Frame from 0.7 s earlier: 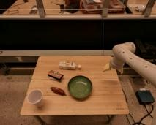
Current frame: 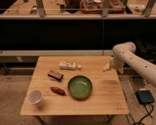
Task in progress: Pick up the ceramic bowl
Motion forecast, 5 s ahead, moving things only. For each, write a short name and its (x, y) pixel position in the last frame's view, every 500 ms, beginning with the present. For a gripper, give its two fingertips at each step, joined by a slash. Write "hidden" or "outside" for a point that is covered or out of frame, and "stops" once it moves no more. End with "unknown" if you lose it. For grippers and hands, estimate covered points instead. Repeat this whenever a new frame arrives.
robot's right gripper: (119, 72)/(103, 71) (119, 72)/(103, 71) (119, 72)/(103, 72) (110, 74)/(95, 76) (107, 75)/(93, 79) (102, 76)/(90, 82) (97, 77)/(86, 84) (94, 79)/(86, 84) (92, 81)/(88, 84) (94, 80)/(85, 86) (94, 80)/(84, 86)

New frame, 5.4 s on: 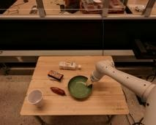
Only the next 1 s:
robot's right gripper: (92, 81)/(87, 85) (90, 83)/(89, 84) (91, 78)/(89, 79)

